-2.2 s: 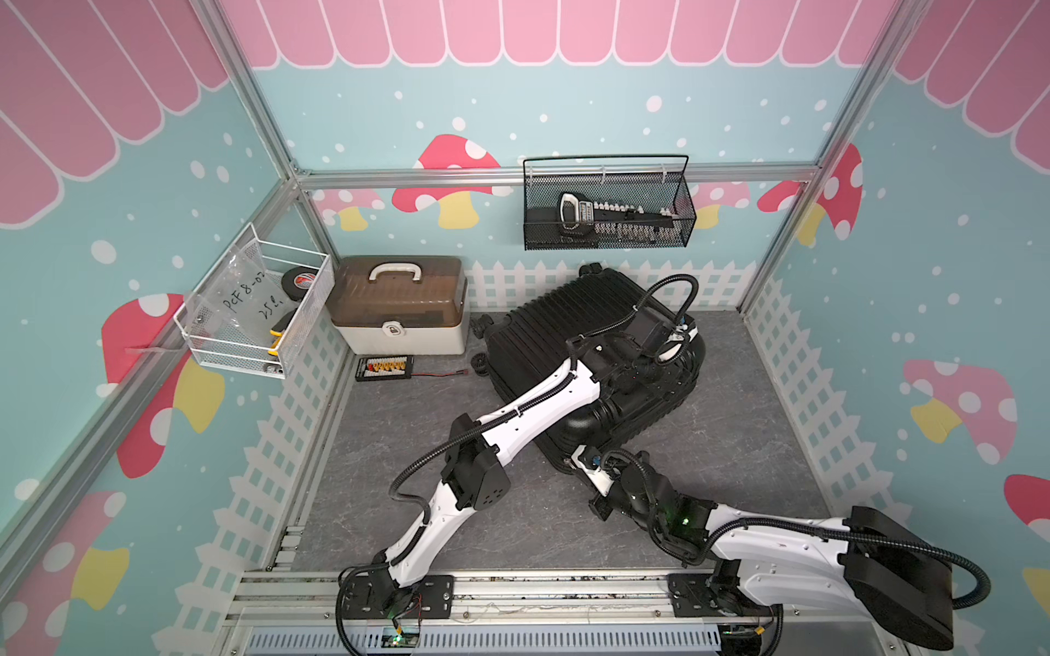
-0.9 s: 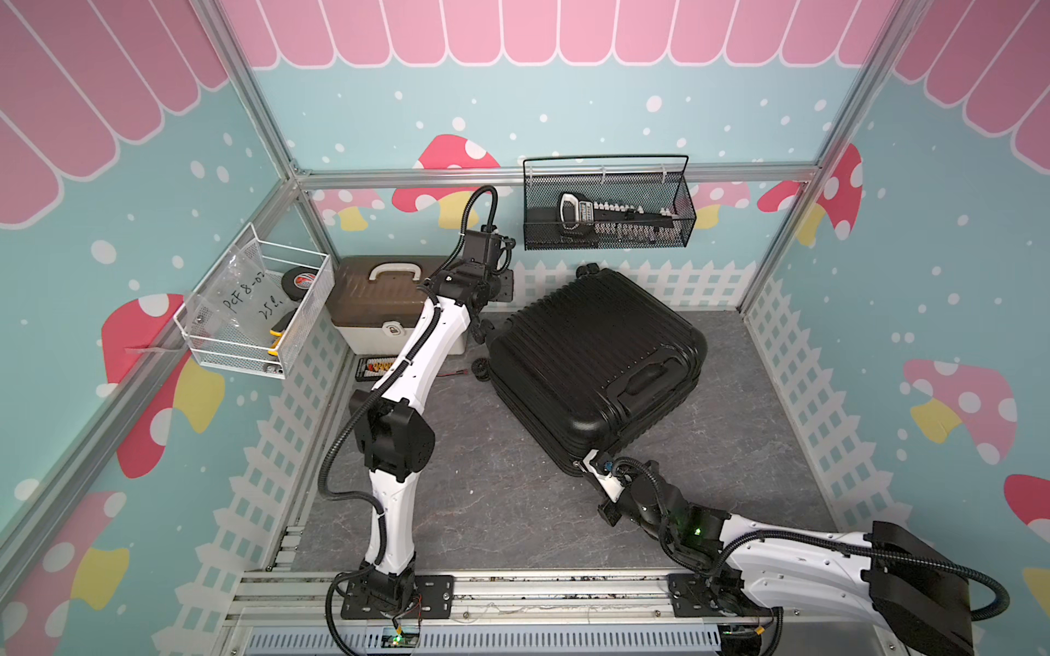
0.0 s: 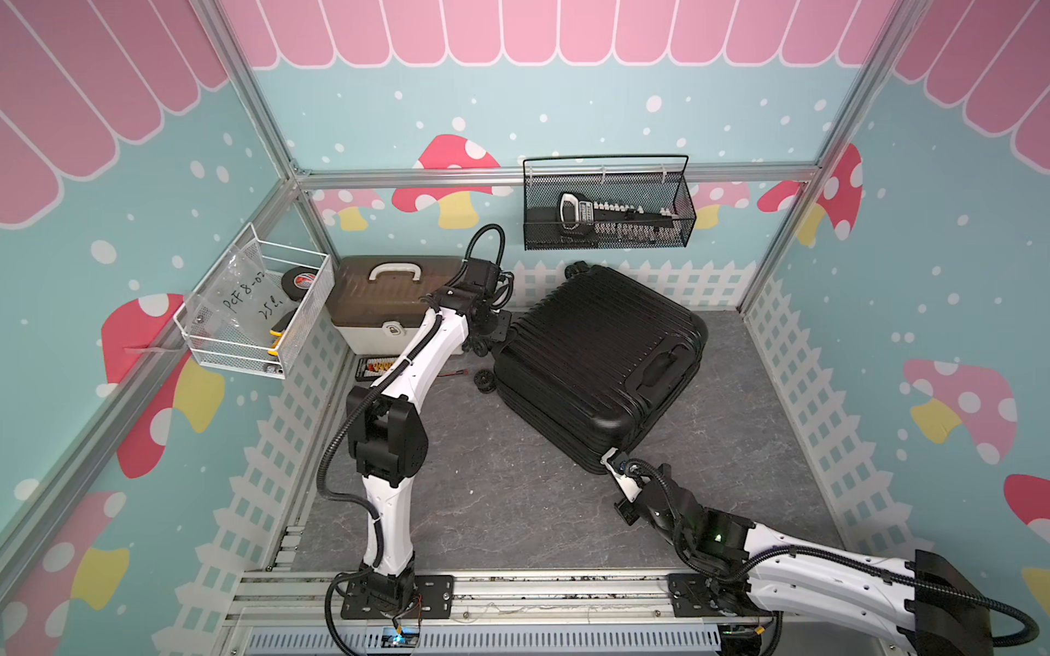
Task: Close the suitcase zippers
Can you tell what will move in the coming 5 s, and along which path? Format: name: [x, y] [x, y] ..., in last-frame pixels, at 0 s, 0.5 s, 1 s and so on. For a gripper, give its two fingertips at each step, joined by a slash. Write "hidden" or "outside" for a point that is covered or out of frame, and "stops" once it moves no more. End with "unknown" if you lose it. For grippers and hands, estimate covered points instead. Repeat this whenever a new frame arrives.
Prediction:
robot's left gripper: [492, 329]/[502, 331] [502, 358]/[512, 362] [513, 386]/[533, 394] [482, 375]/[503, 393] [513, 392]/[514, 426] [519, 406]/[519, 418] [514, 401]/[518, 417] [518, 407]/[523, 423] [528, 419]/[536, 434] stops
robot's right gripper: [609, 469]/[610, 469] [635, 460]/[636, 459] [646, 447]/[647, 447] [648, 444]/[648, 444] [648, 444]/[649, 443] [649, 446]/[650, 445] [646, 454]/[647, 454] [635, 455]/[636, 455] [627, 453]/[628, 452] [620, 458]/[634, 451] [616, 453]/[631, 446]

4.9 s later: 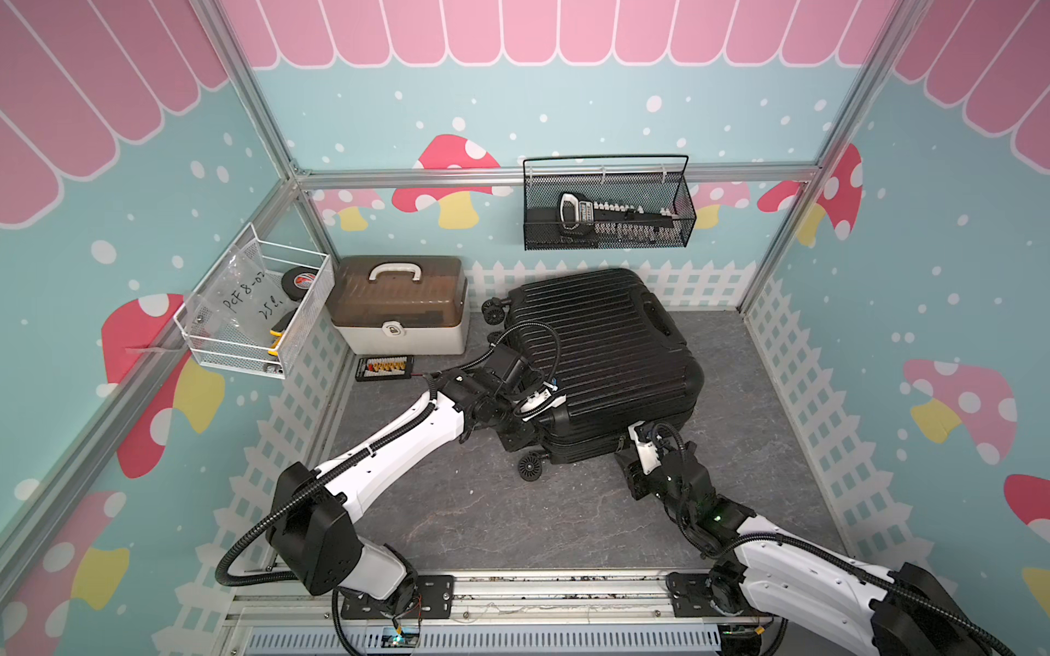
black hard-shell suitcase: [599, 362] [597, 364] [588, 360] [581, 358] [581, 359] [580, 359] stops
robot's right gripper: [616, 454]/[632, 447] [615, 453]/[629, 446] [632, 434]/[643, 431] [622, 450]/[637, 443] [615, 443]/[631, 435] [614, 436]/[629, 429] [612, 436]/[619, 432] [614, 434]/[617, 432] [619, 436]/[622, 435] [612, 440]/[623, 433] [609, 439]/[613, 436]

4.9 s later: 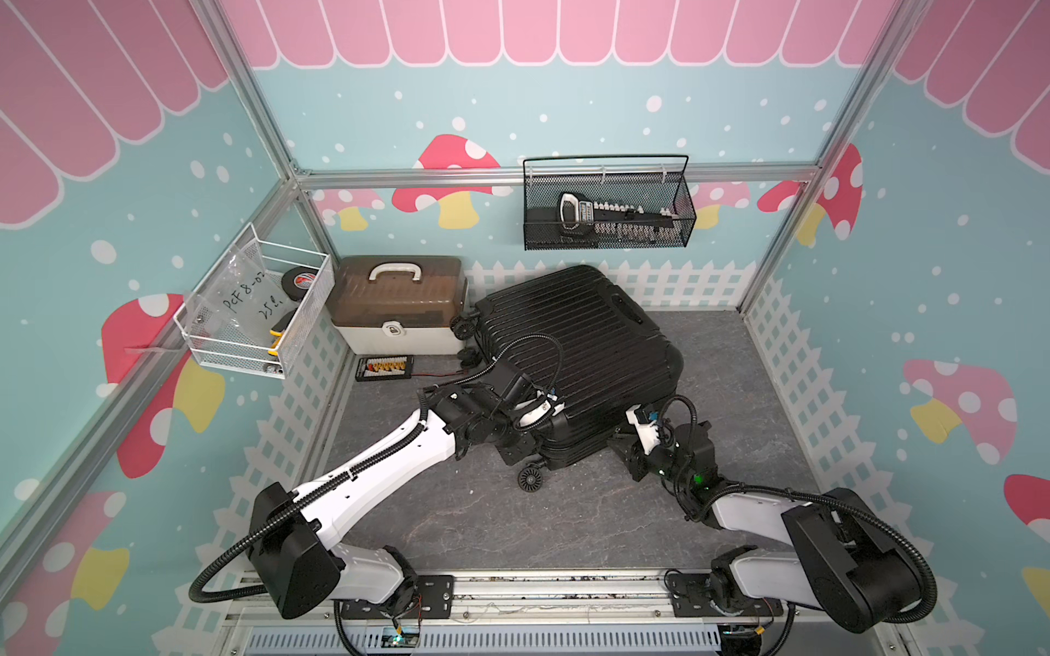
black hard-shell suitcase: [573, 362] [573, 362] [574, 362] [577, 362] [589, 351] [597, 346] stops
robot's left gripper: [527, 434]/[537, 450] [527, 433]/[537, 449] [530, 431]/[541, 446] [540, 436]/[552, 450] [571, 422]/[586, 431] [598, 423]/[614, 431] [610, 424]/[625, 431] [612, 425]/[628, 432] [614, 424]/[631, 432] [583, 356]/[610, 377] [487, 302]/[516, 314]
robot's right gripper: [609, 440]/[614, 436] [611, 439]/[614, 437] [622, 439]/[623, 438] [620, 442]/[621, 442] [608, 455]/[609, 455] [609, 454]/[610, 454] [609, 451]/[609, 450] [607, 449]/[607, 448] [611, 447]/[612, 447] [634, 450]/[635, 449] [634, 451]/[634, 451]

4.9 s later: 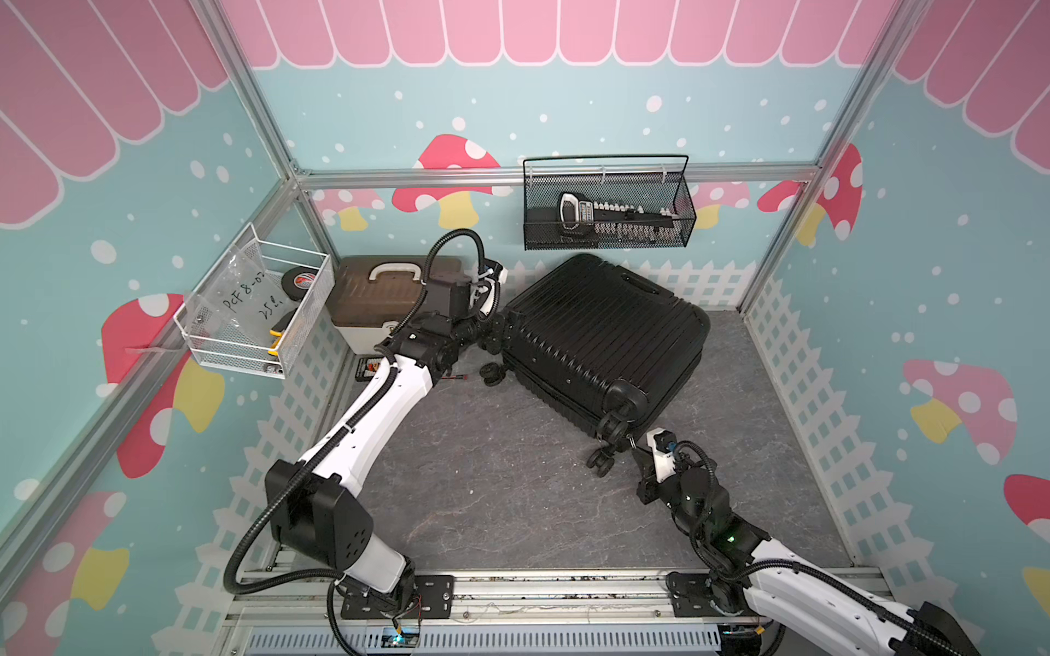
black hard-shell suitcase: [602, 344] [602, 344] [585, 349] [568, 354] [558, 359] stops
robot's left gripper: [495, 307]/[524, 319] [484, 329]/[508, 342] [488, 338]/[499, 343] [469, 386]/[484, 389] [456, 405]/[482, 410] [550, 370]/[568, 405] [599, 371]/[606, 408] [602, 368]/[608, 405] [603, 368]/[610, 404] [620, 367]/[629, 404] [588, 320]/[622, 358]

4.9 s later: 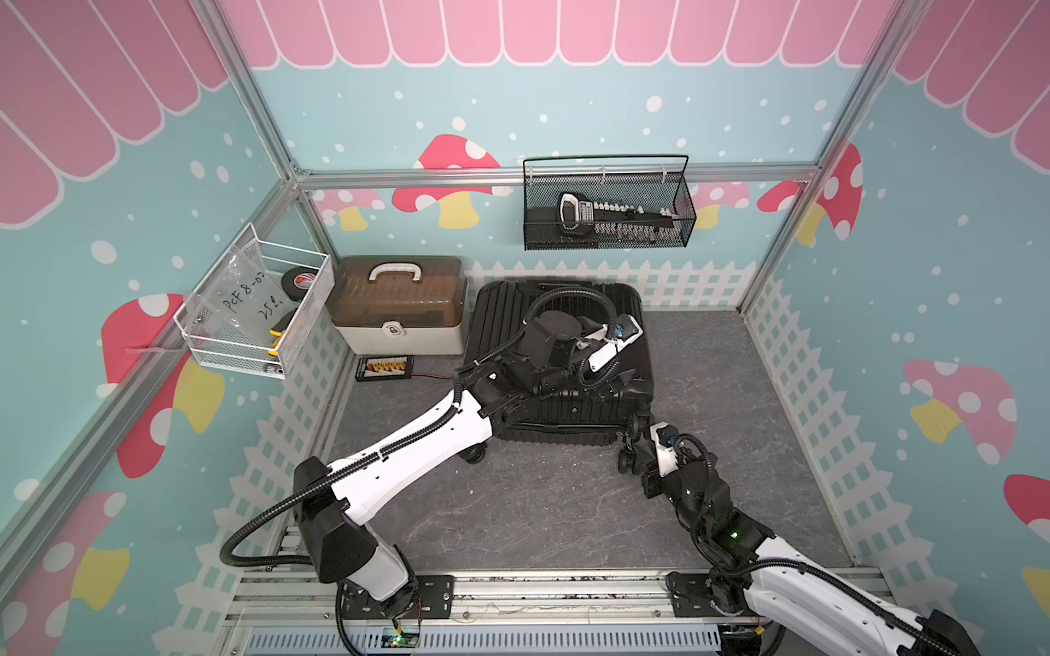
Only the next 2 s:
robot's left gripper: [607, 331]/[632, 372] [477, 311]/[526, 321] [365, 384]/[412, 368] [368, 415]/[411, 399] [394, 402]/[435, 396]
robot's right gripper: [636, 447]/[648, 443] [670, 444]/[685, 444] [692, 427]/[708, 430] [708, 403]/[731, 408] [694, 403]/[719, 405]

